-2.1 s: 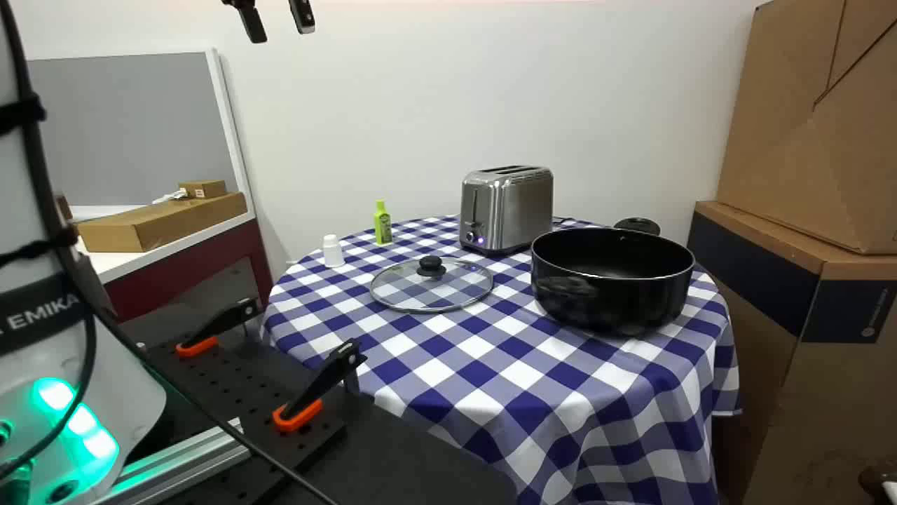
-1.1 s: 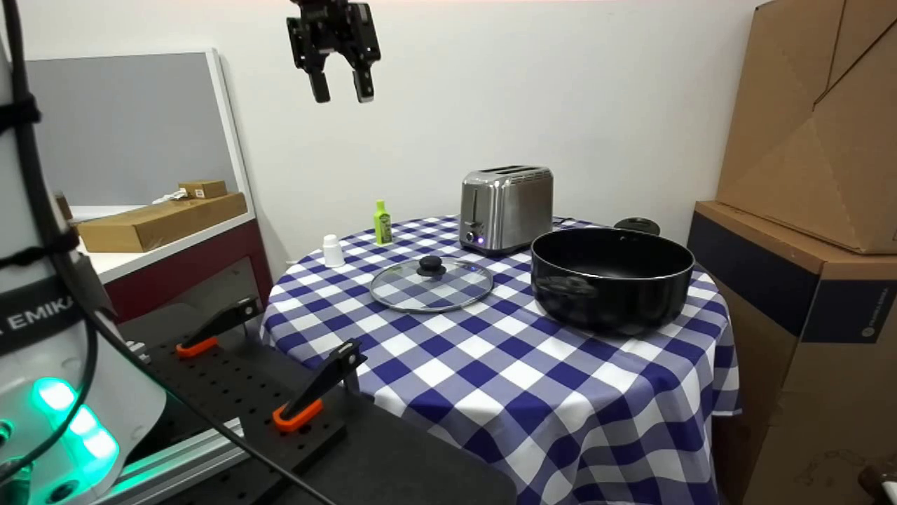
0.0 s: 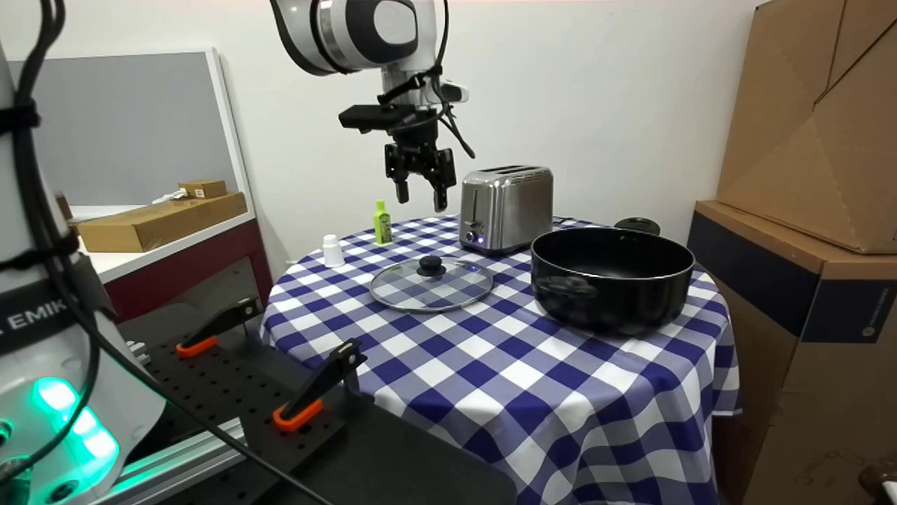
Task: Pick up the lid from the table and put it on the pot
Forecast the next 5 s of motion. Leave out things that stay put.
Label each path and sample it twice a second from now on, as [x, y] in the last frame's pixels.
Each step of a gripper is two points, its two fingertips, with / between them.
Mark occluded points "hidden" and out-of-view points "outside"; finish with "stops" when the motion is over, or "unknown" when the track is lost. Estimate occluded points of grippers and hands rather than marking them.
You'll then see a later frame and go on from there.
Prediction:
glass lid with black knob: [432, 283] [432, 283] [432, 283] [432, 283] [431, 283] [431, 283] [432, 283] [432, 283] [433, 276] [439, 251] [465, 204]
gripper: [440, 211]/[406, 203] [445, 238]/[413, 229] [443, 258]/[411, 249] [445, 266]/[414, 258] [443, 266]/[426, 262] [443, 266]/[426, 262] [450, 264]/[422, 259] [446, 267]/[420, 263] [441, 267]/[422, 264] [448, 237]/[429, 235] [469, 181]/[449, 179]

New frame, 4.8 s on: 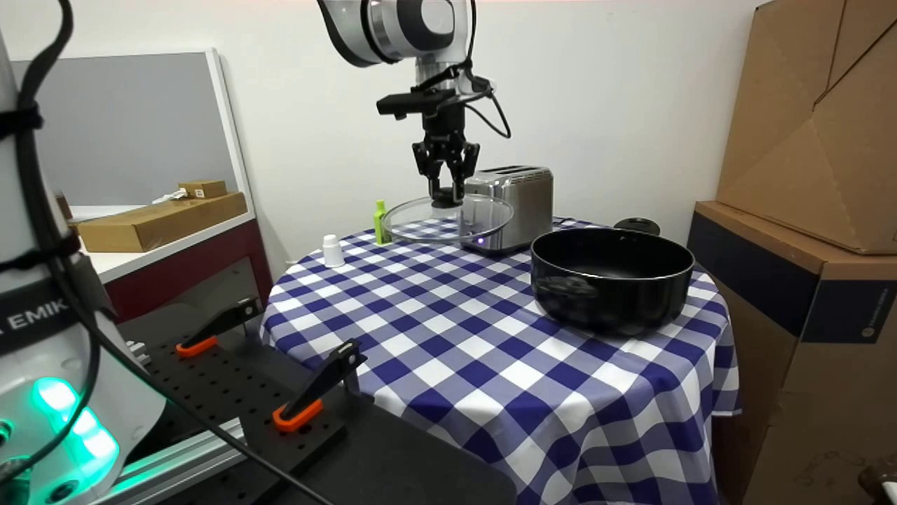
glass lid with black knob: [447, 217] [492, 185] [545, 186] [599, 191] [610, 213] [613, 230] [614, 241] [613, 247] stops
gripper: [457, 202]/[438, 199] [499, 165]/[478, 163] [557, 167]/[535, 164] [609, 170]/[584, 166] [622, 195]/[597, 190] [624, 212]/[599, 207] [624, 224]/[599, 218] [624, 230]/[600, 224] [640, 220]/[597, 209] [615, 165]/[567, 159] [519, 140]/[478, 135]

